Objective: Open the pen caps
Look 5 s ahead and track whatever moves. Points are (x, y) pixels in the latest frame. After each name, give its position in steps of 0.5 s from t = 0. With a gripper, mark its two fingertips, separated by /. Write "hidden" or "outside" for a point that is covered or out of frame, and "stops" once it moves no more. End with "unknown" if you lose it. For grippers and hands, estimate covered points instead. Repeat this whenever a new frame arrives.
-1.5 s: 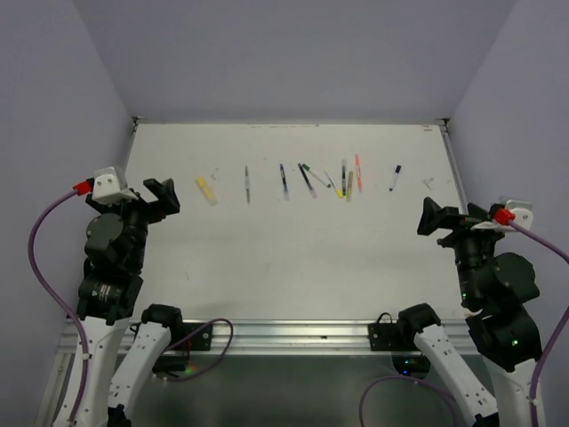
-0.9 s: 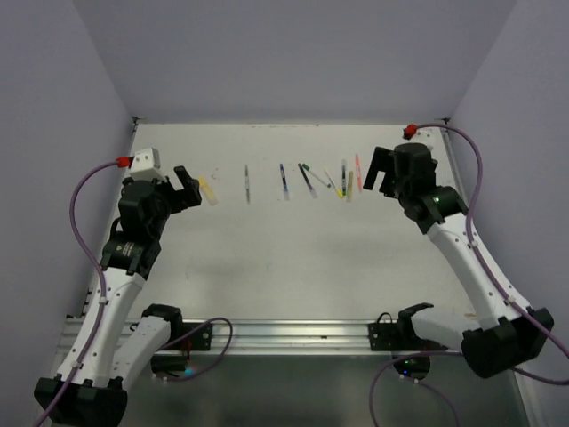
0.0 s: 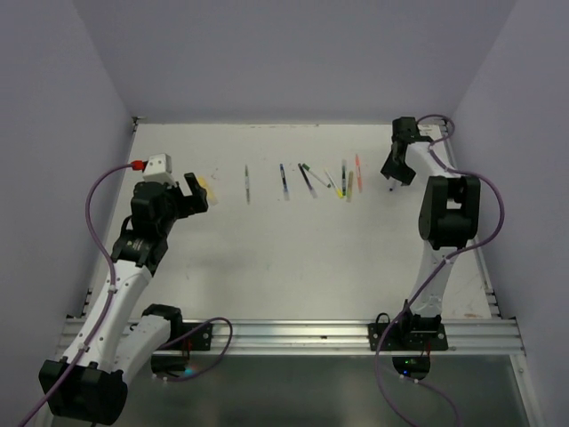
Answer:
white marker with blue end: (395, 179) hidden hidden hidden (298, 193) (294, 202) (292, 206) (288, 208) (285, 208) (281, 208) (277, 210)
robot's left gripper: (173, 196)/(204, 191) (176, 197)/(207, 193) (177, 197)/(208, 192) (197, 194)/(224, 190) (248, 177)/(270, 175) (282, 183)/(299, 183) (285, 185)/(297, 184) (290, 185)/(293, 185) (286, 187)/(288, 187) (282, 190)/(284, 190) (276, 190)/(278, 191)
robot's right gripper: (390, 178)/(403, 184) (395, 181)/(403, 185) (394, 180)/(396, 181) (367, 187)/(369, 187) (305, 203)/(307, 202) (294, 217)/(296, 215) (293, 216)/(295, 215) (289, 218)/(295, 214) (281, 217)/(289, 211) (276, 215)/(277, 214) (268, 219)/(269, 218)

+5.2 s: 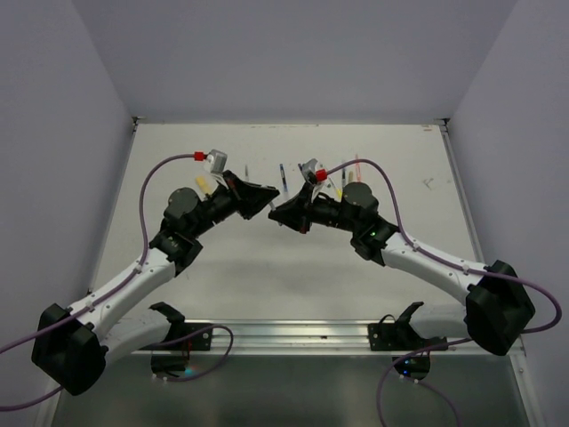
white marker with blue end: (275, 211) (290, 228) (303, 238) (320, 239) (333, 238) stops
thick yellow highlighter: (206, 190) (206, 190) (206, 190) (206, 190) (206, 190) (206, 190) (206, 190) (206, 190) (204, 193) (215, 195) (242, 195)
yellow highlighter cap: (201, 182) (201, 182) (201, 182) (201, 182) (201, 182) hidden hidden (201, 182) (199, 185) (212, 186) hidden
robot's left gripper: (274, 186)/(275, 187) (256, 152)/(258, 151) (260, 219)/(263, 219) (245, 240)/(248, 240) (232, 240)/(244, 240) (214, 221)/(244, 216) (177, 186)/(202, 173) (186, 188)/(206, 178) (193, 187)/(202, 182) (197, 188)/(202, 185) (243, 181)/(248, 179)
robot's right gripper: (270, 216)/(270, 215) (288, 237)/(289, 237) (299, 245)/(300, 244) (319, 242)/(321, 242) (327, 241)/(338, 240) (317, 233)/(342, 232) (315, 213)/(343, 209) (314, 218)/(342, 212) (313, 219)/(341, 212) (297, 220)/(321, 210) (253, 218)/(272, 208)

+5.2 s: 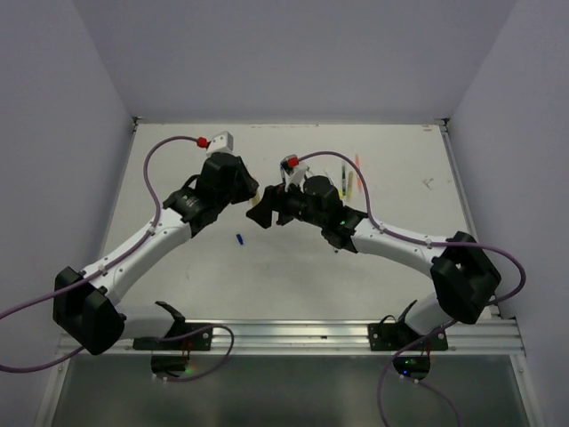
thick yellow highlighter: (255, 197) (255, 202) (262, 197) (268, 198) (267, 205) (266, 206) (272, 211) (292, 221) (335, 227) (348, 232) (344, 236)
yellow highlighter cap: hidden hidden (262, 181) (262, 183) (259, 189) (258, 190) (256, 186) (234, 158) hidden (219, 240) (220, 243)
robot's left gripper: (250, 185)/(256, 183) (248, 185)/(254, 183) (217, 172)/(239, 170) (246, 180)/(254, 189) (265, 187)/(270, 195) (268, 187)/(269, 189) (265, 179)/(267, 181) (235, 130)/(238, 132) (220, 212)/(225, 212) (217, 239)/(221, 238) (214, 242)/(226, 239)
robot's right gripper: (247, 213)/(265, 204) (253, 207)/(255, 206) (262, 211)/(265, 210) (269, 208)/(270, 206) (265, 215)/(266, 213) (264, 216)/(264, 214) (268, 227)/(268, 224) (286, 246)/(287, 245) (338, 227)/(341, 227) (346, 240)/(349, 241) (337, 239)/(348, 239)

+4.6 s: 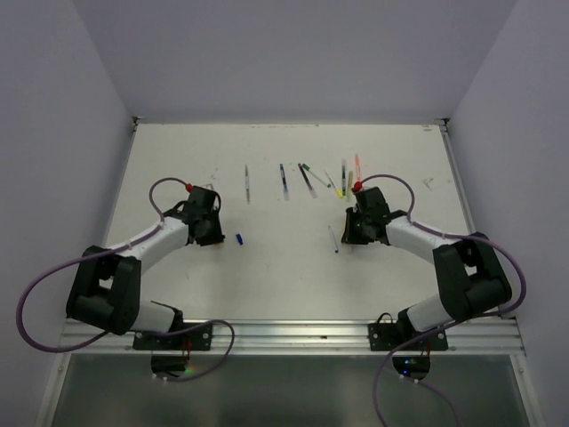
thick yellow highlighter: (348, 234) (342, 236) (337, 238) stops
blue pen: (284, 181) (284, 181) (284, 181) (284, 181) (284, 181) (285, 186) (281, 186) (275, 186) (274, 195) (273, 192) (272, 188)
clear pen cap: (286, 194) (286, 194) (286, 194) (286, 194) (286, 194) (287, 199) (284, 201) (277, 204) (275, 213) (273, 211) (268, 207)
robot's left gripper: (216, 241)/(221, 240) (212, 241)/(229, 237) (208, 216)/(235, 209) (210, 204)/(238, 196) (204, 223)/(231, 216) (208, 230)/(235, 225) (232, 223)/(255, 221) (256, 215)/(276, 216) (268, 217)/(282, 216) (278, 216)/(280, 216) (270, 211)/(272, 211)
robot's right gripper: (344, 240)/(347, 240) (335, 238)/(350, 239) (324, 214)/(349, 213) (291, 195)/(311, 192) (280, 184)/(294, 180) (282, 179)/(286, 178) (282, 183)/(282, 183) (274, 186)/(275, 186) (273, 189)/(274, 189) (275, 189)/(276, 189) (286, 192)/(299, 190)

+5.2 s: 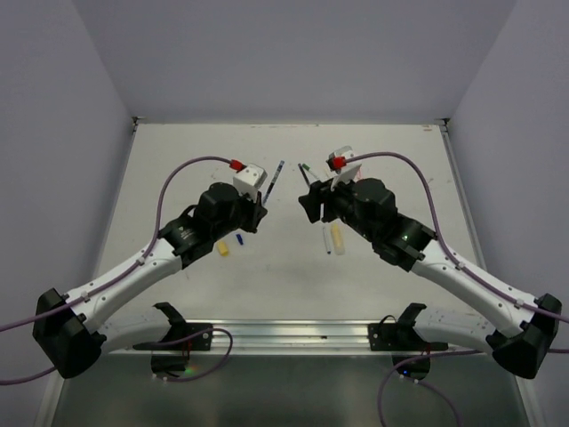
blue pen: (272, 185) (279, 211) (280, 214) (280, 217) (281, 218) (289, 221) (287, 214) (282, 196) (272, 197) (268, 203) (267, 204)
clear pen cap: (264, 203) hidden hidden hidden hidden (271, 223) (269, 206) (268, 179) (257, 178) (254, 187) hidden
robot's left gripper: (264, 209)/(266, 210) (260, 226)/(261, 228) (264, 227)/(265, 229) (267, 224)/(268, 227) (267, 225)/(267, 228) (259, 206)/(268, 231) (226, 187)/(257, 194) (237, 185)/(259, 184) (235, 168)/(251, 171) (256, 175)/(261, 178) (257, 176)/(258, 177)
robot's right gripper: (300, 198)/(318, 188) (311, 212)/(324, 180) (305, 226)/(306, 198) (300, 225)/(300, 205) (296, 219)/(296, 211) (296, 224)/(296, 221) (293, 220)/(295, 217) (284, 208)/(286, 206) (271, 209)/(271, 208) (267, 213)/(267, 212) (265, 215)/(266, 211)

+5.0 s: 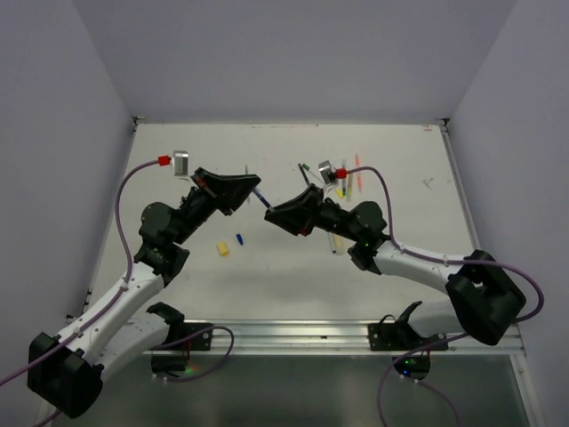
blue pen: (267, 204) (265, 206) (265, 205) (283, 218) (301, 232) (313, 239) (317, 243) (311, 246) (300, 248) (294, 249) (293, 249)
robot's left gripper: (257, 176)/(258, 177) (257, 179)/(258, 180) (259, 180)/(261, 181) (245, 175)/(247, 175) (245, 163)/(248, 162) (261, 229)/(264, 228) (256, 239)/(260, 239) (245, 236)/(263, 235) (232, 195)/(259, 191) (236, 180)/(252, 178) (242, 184)/(247, 183)
robot's right gripper: (265, 215)/(266, 211) (261, 213)/(270, 198) (256, 214)/(262, 205) (270, 222)/(272, 220) (297, 242)/(298, 241) (318, 245)/(320, 244) (319, 243)/(322, 243) (305, 225)/(320, 221) (297, 214)/(323, 208) (306, 226)/(331, 219) (306, 230)/(331, 222)

